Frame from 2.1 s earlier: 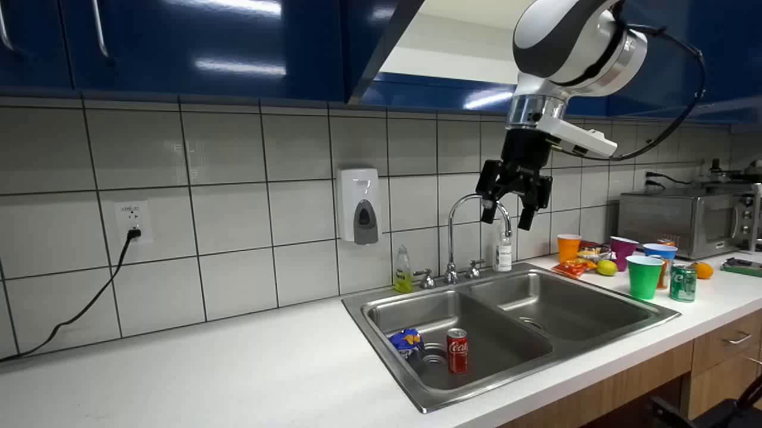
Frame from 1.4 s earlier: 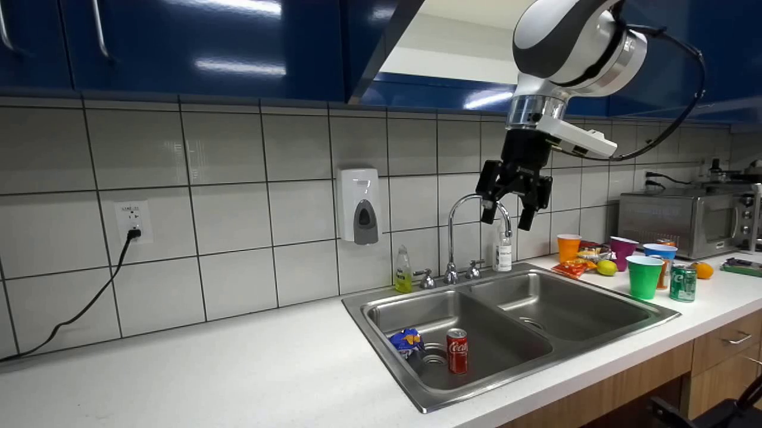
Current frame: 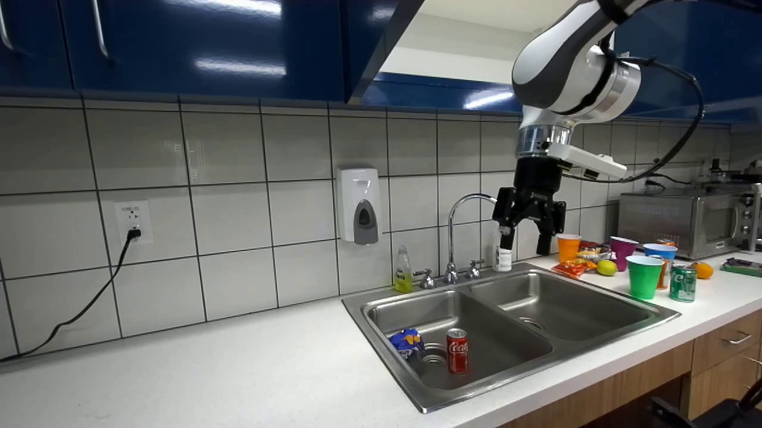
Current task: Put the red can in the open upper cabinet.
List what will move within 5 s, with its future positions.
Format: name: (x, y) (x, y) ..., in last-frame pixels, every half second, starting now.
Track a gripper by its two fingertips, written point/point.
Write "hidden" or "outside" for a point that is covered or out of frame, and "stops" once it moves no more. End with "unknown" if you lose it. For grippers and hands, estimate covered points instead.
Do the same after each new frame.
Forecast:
gripper: (540, 254)/(508, 250) (560, 270)/(530, 270) (556, 277)/(527, 281) (540, 296)/(513, 303) (526, 315)/(499, 323) (519, 331)/(492, 339) (512, 343)/(485, 353) (506, 353)/(481, 365) (496, 353)/(472, 365) (487, 351)/(463, 364) (480, 349)/(457, 362)

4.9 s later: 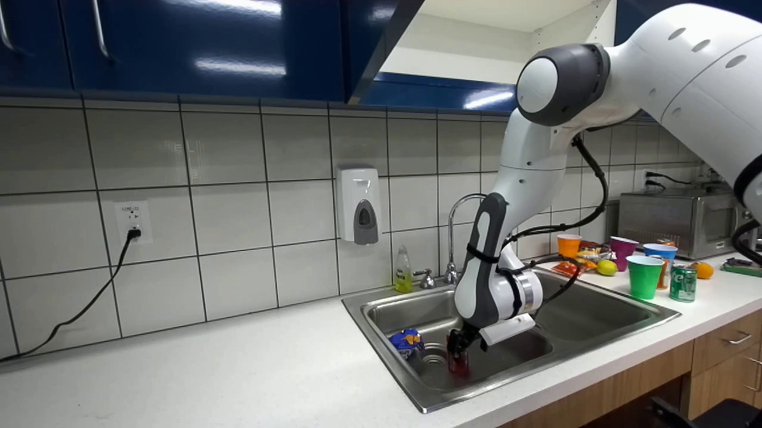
gripper: (482, 349)/(459, 362) (477, 347)/(454, 360) (474, 346)/(451, 360) (470, 345)/(447, 358) (470, 342)/(447, 356) (469, 341)/(446, 354) (468, 340)/(445, 354) (468, 341)/(445, 354) (467, 343)/(444, 356) stops

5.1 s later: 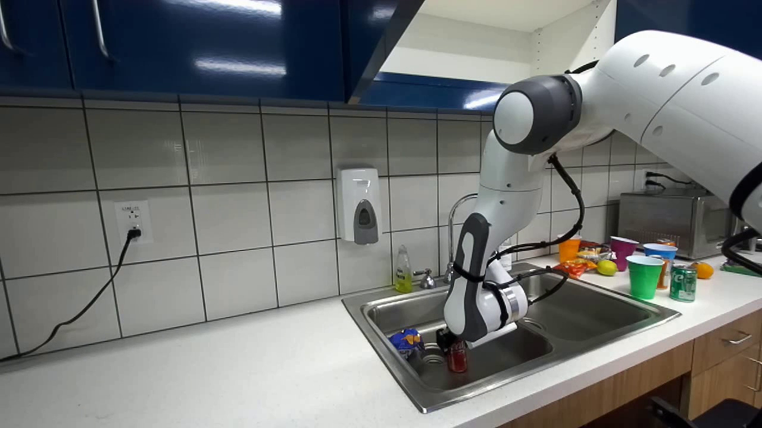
red Coca-Cola can: (456, 351) (456, 351) (455, 347) (453, 340) (451, 332) (449, 328) (449, 326) (453, 317) (458, 306) (461, 297) (467, 287)
gripper: (463, 345)/(447, 354) (463, 345)/(447, 354) (463, 345)/(447, 353) (462, 338)/(446, 346) (458, 326)/(443, 334) (456, 325)/(439, 332) (457, 323)/(440, 329) (461, 314)/(443, 320) (464, 301)/(447, 307) (468, 294)/(450, 299) (474, 283)/(456, 288)

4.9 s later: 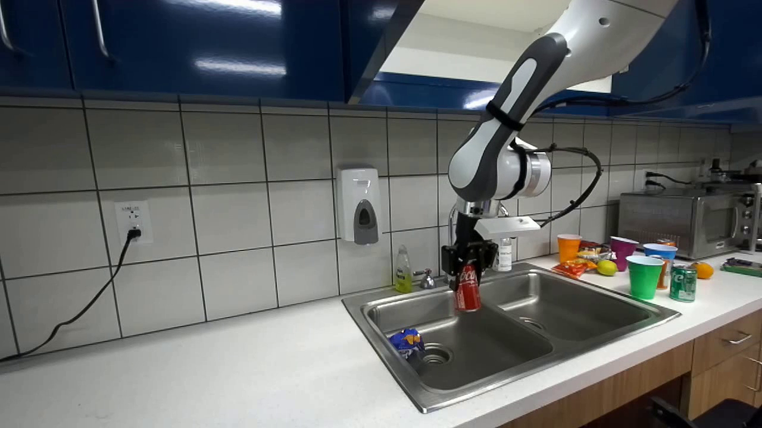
red Coca-Cola can: (467, 289) (472, 276) (477, 262) (479, 246) (480, 229) (483, 213) (485, 196) (486, 183) (484, 173) (481, 163) (485, 148)
gripper: (473, 285)/(455, 290) (479, 274)/(460, 279) (484, 262)/(465, 266) (487, 247)/(468, 250) (488, 229)/(470, 231) (489, 213)/(470, 215) (493, 197)/(474, 198) (495, 184)/(476, 185) (493, 175)/(474, 176) (490, 165)/(471, 165) (493, 152)/(474, 151)

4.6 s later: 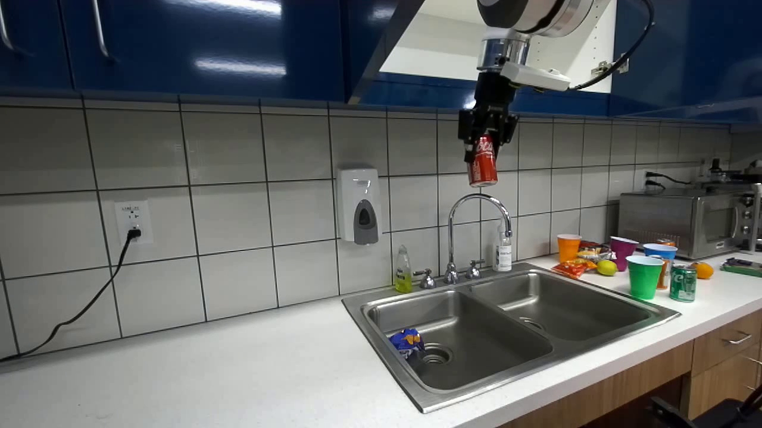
red Coca-Cola can: (481, 160) (486, 144) (491, 128) (490, 110) (487, 95) (486, 87) (486, 75) (484, 64) (482, 56) (481, 49) (481, 42)
gripper: (490, 162)/(471, 163) (494, 148)/(475, 148) (499, 133)/(480, 131) (498, 113)/(478, 112) (496, 99)/(476, 97) (495, 92)/(476, 90) (496, 79)/(476, 77) (493, 69)/(474, 66) (490, 59)/(471, 57) (490, 53)/(471, 51) (490, 46)/(471, 45)

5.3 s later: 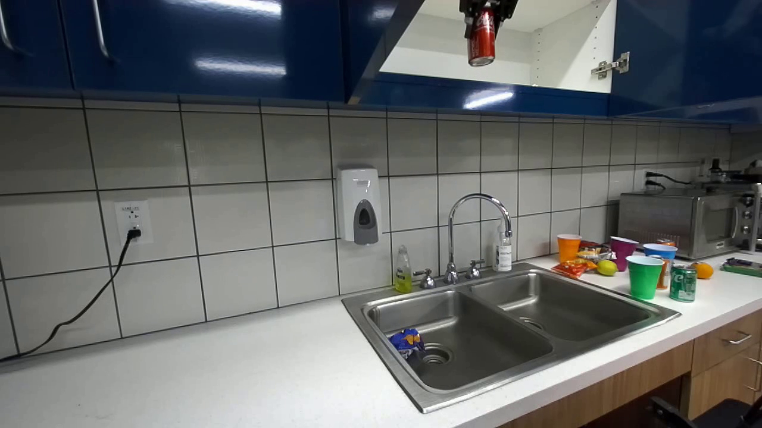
red Coca-Cola can: (481, 37) (480, 31) (475, 31) (471, 38) (469, 45) (468, 50) (467, 56) (465, 60) stops
gripper: (490, 40)/(471, 39) (490, 33)/(471, 33) (484, 32)/(465, 33) (479, 39)/(461, 40) (478, 48)/(460, 50) (477, 52)/(459, 54) (476, 57)/(459, 59) (474, 63)/(457, 65) (476, 62)/(453, 64) stops

